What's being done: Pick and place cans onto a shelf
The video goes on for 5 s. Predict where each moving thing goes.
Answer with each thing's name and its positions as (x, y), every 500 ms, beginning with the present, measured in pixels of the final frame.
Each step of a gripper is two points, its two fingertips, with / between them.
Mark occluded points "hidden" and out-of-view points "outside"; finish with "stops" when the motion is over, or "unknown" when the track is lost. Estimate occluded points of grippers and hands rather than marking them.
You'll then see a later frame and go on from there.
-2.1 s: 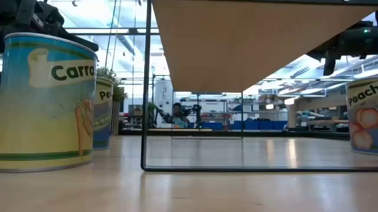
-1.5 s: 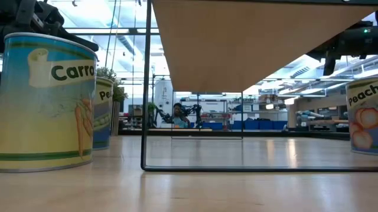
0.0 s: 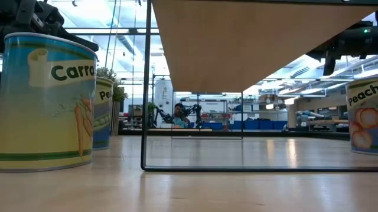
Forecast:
left gripper: (98, 47)/(97, 49) (95, 33)/(95, 36) (93, 20)/(92, 23) (90, 9)/(91, 13) (89, 4)/(92, 13) (87, 0)/(94, 18) (87, 0)/(96, 18) (88, 1)/(97, 19) (92, 4)/(98, 23) stops
right gripper: (283, 50)/(286, 47) outside outside outside outside outside outside (316, 66)/(347, 49) (327, 73)/(374, 54) (338, 71)/(377, 55) (343, 79)/(377, 66)

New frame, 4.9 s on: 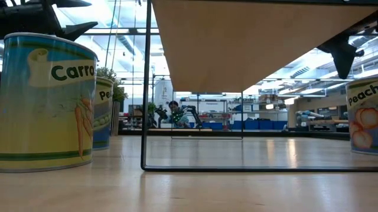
peaches can: (373, 116) (373, 116) (377, 115) (376, 115) (376, 115) (376, 115) (377, 115) (377, 115) (341, 107) (291, 80) (266, 58)
left gripper: (92, 4)/(98, 23) (93, 6)/(99, 25) (93, 6)/(99, 25) (93, 6)/(99, 25) (93, 6)/(99, 25) (93, 6)/(99, 25) (93, 6)/(99, 25) (93, 6)/(99, 25) (93, 8)/(99, 26) (94, 11)/(99, 28) (95, 11)/(99, 29)
right gripper: (344, 79)/(377, 66) (338, 79)/(377, 66) (348, 91)/(377, 79) (348, 83)/(377, 72) (347, 76)/(377, 64) (348, 75)/(377, 63) (350, 83)/(377, 73) (355, 95)/(377, 87) (324, 94)/(349, 91) (278, 65)/(304, 62) (255, 41)/(278, 37)

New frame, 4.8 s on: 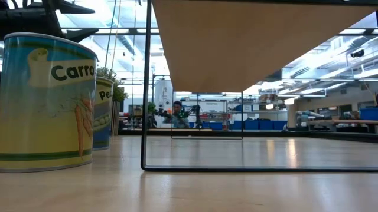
peas can: (86, 112) (86, 112) (86, 112) (86, 112) (86, 112) (86, 112) (86, 112) (86, 112) (87, 112) (95, 106) (109, 91)
left gripper: (95, 12)/(99, 29) (95, 10)/(99, 28) (92, 14)/(97, 34) (88, 19)/(94, 41) (85, 24)/(92, 48) (62, 43)/(79, 60) (53, 59)/(76, 72) (52, 74)/(79, 84) (60, 86)/(85, 92) (83, 88)/(98, 92) (109, 77)/(113, 81)

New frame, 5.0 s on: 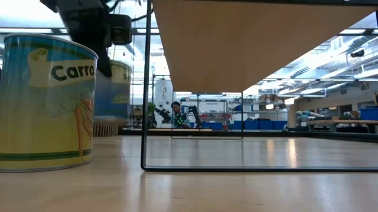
peas can: (109, 91) (144, 55) (176, 32) hidden hidden hidden hidden hidden hidden hidden hidden
left gripper: (109, 77)/(113, 81) (143, 42)/(139, 49) (174, 24)/(168, 44) outside outside outside outside outside outside (165, 8)/(163, 34) (142, 9)/(146, 35)

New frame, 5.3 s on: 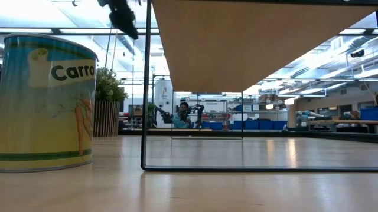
left gripper: (129, 15)/(137, 39) (113, 21)/(126, 42) (97, 26)/(116, 45) (97, 26)/(116, 45) (98, 26)/(117, 45) (103, 26)/(120, 44) (108, 25)/(123, 42) stops

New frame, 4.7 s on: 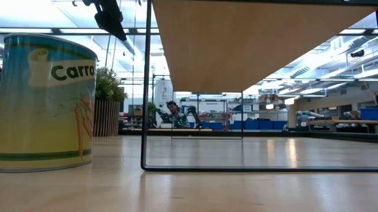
carrots can: (47, 102) (47, 102) (47, 102) (47, 102) (47, 102) (65, 100) (86, 97) (130, 57) hidden hidden hidden
left gripper: (113, 25)/(126, 41) (109, 25)/(122, 41) (79, 26)/(96, 15) (54, 29)/(82, 36) (29, 32)/(68, 58) (49, 53)/(80, 70) (80, 78)/(99, 79) (128, 42)/(129, 51) outside outside outside

